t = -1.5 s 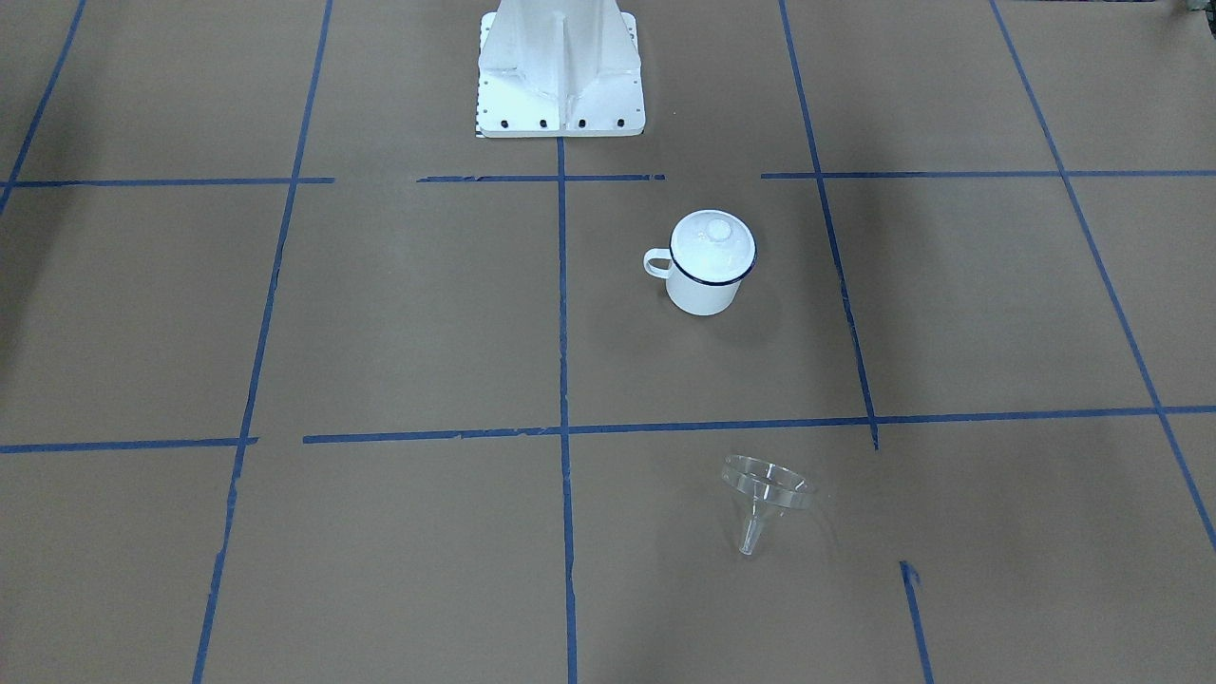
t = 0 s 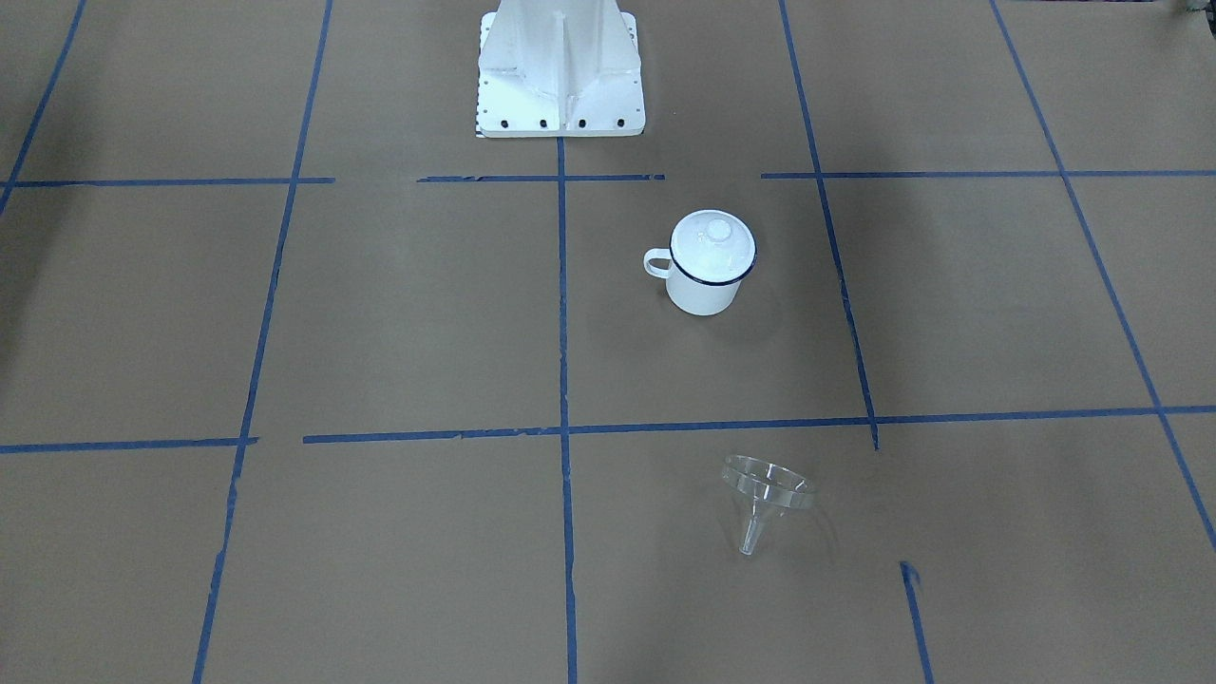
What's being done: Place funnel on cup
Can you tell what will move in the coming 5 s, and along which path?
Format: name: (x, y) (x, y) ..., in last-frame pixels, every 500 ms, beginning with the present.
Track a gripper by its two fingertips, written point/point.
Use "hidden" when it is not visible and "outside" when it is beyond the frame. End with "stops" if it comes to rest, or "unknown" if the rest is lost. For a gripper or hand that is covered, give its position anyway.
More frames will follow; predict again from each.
white round lid: (712, 241) (712, 241) (712, 241) (712, 241) (712, 241) (712, 242) (711, 243) (716, 239) (763, 206) (811, 172) (805, 197)
robot's left gripper: outside outside (1135, 239)/(1072, 249) (923, 235)/(865, 255) (792, 218)/(733, 244) (754, 213)/(702, 240) (741, 222)/(693, 246) (724, 228)/(703, 239) (761, 185)/(738, 195) (826, 148)/(804, 156) (817, 184)/(798, 192)

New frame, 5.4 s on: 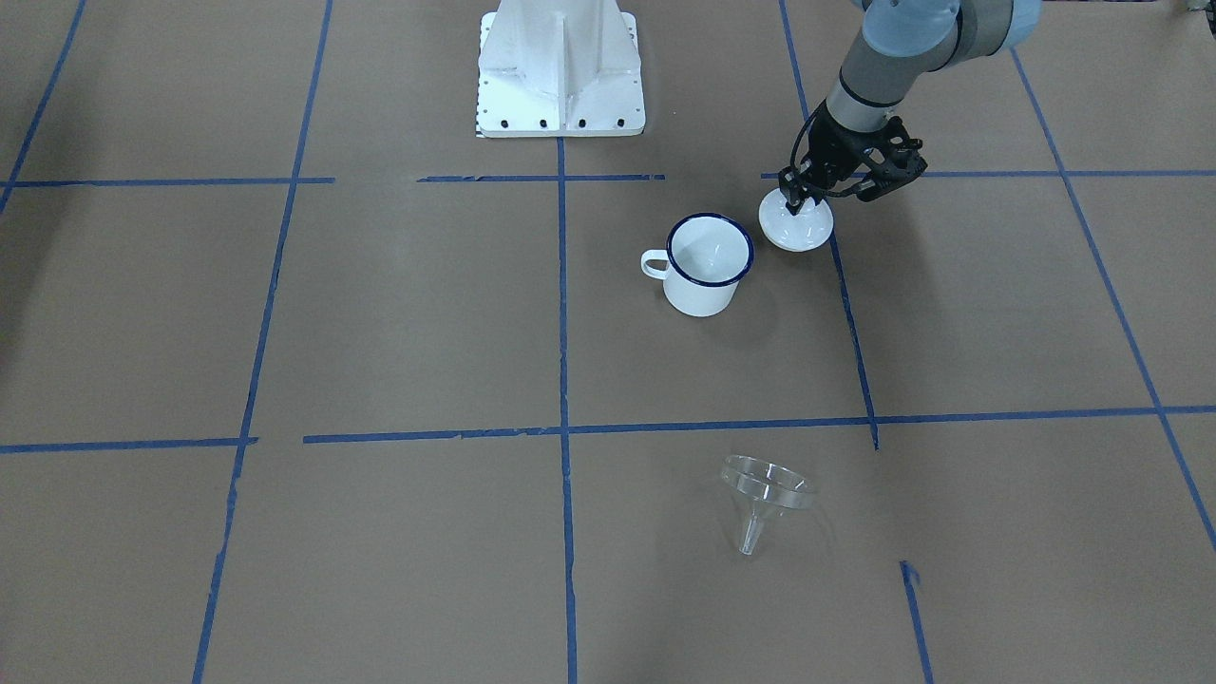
clear funnel: (764, 498) (764, 498) (764, 498) (764, 498) (764, 498) (764, 498) (764, 498) (758, 490) (754, 432) (754, 339) (752, 252)
robot's left gripper: (809, 203)/(790, 211) (815, 208)/(779, 224) (865, 164)/(819, 185) (793, 281)/(765, 316) (779, 386)/(776, 420) (775, 433)/(786, 467) (773, 471)/(784, 506) (764, 502)/(766, 510) (747, 464)/(747, 468) (733, 352)/(731, 356) (723, 275)/(720, 279)

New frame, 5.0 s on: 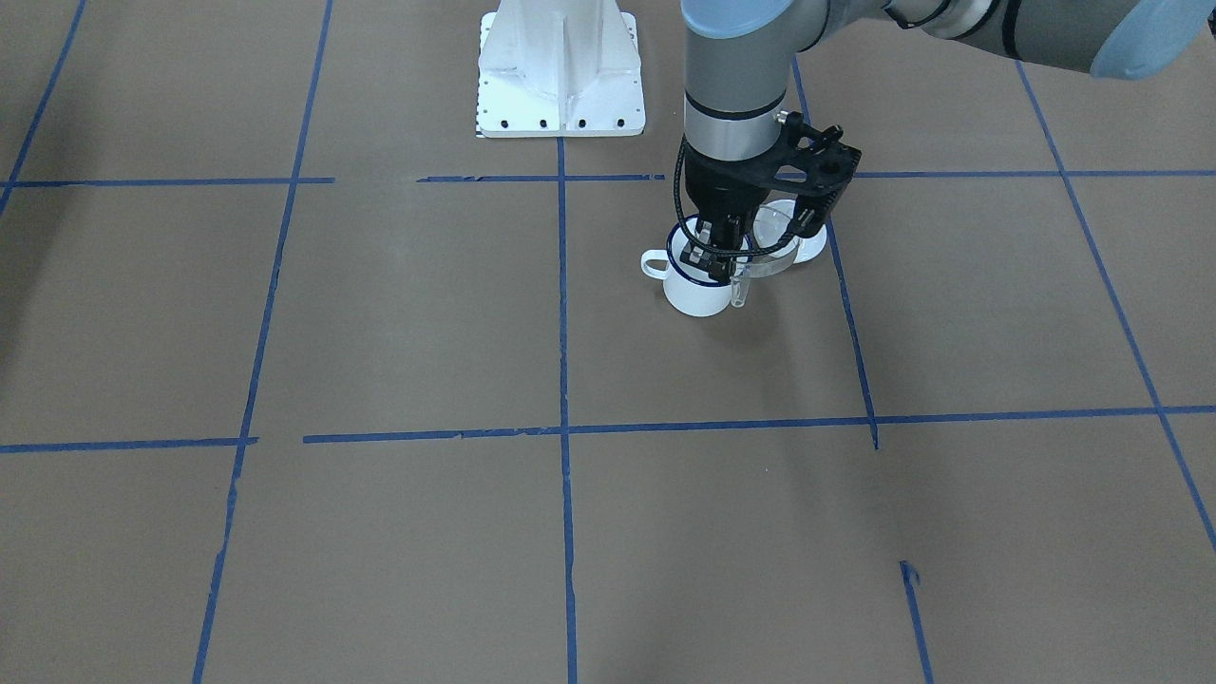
clear funnel: (754, 255) (729, 230) (721, 226) (722, 233) (721, 238) (720, 241) (718, 244) stops
robot's left gripper: (724, 280)/(721, 284) (695, 236)/(691, 239) (690, 234)/(687, 237) (693, 244)/(689, 247) (694, 249)/(690, 252) (695, 254)/(692, 257) (692, 257)/(689, 260) (693, 254)/(677, 266) (729, 233)/(673, 267) (872, 239)/(800, 262) (1137, 254)/(1050, 267)

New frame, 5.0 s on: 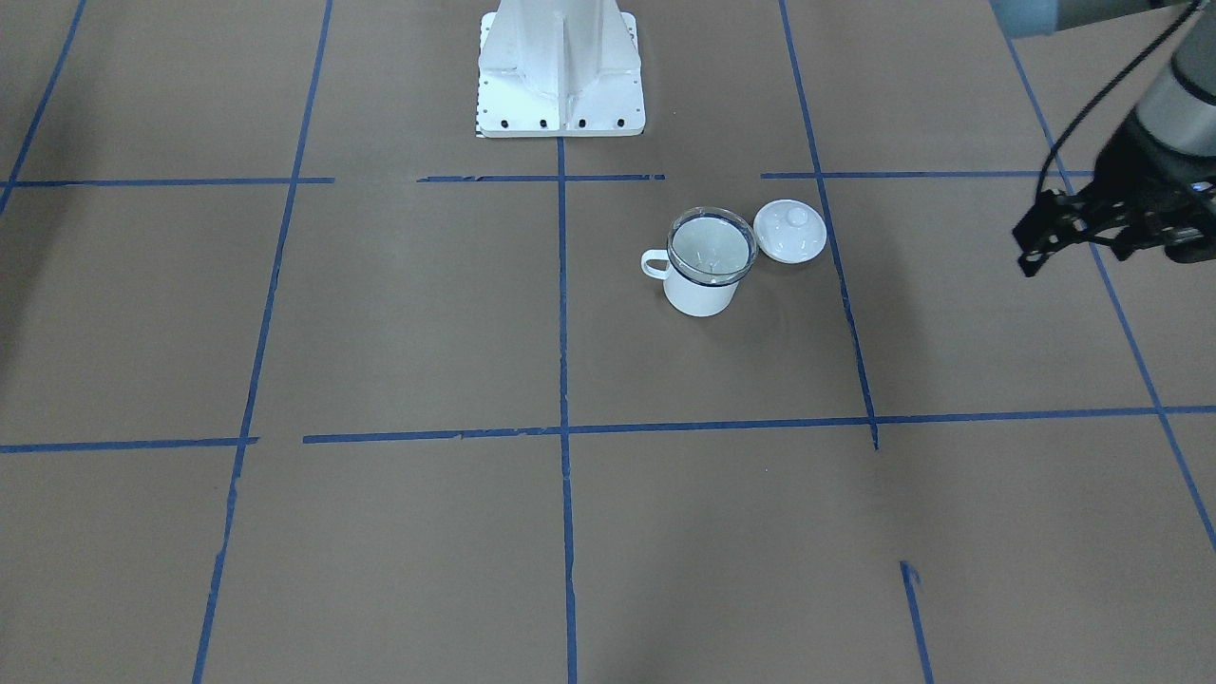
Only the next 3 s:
robot's left gripper: (1113, 255)/(1028, 269) outside outside outside outside stops

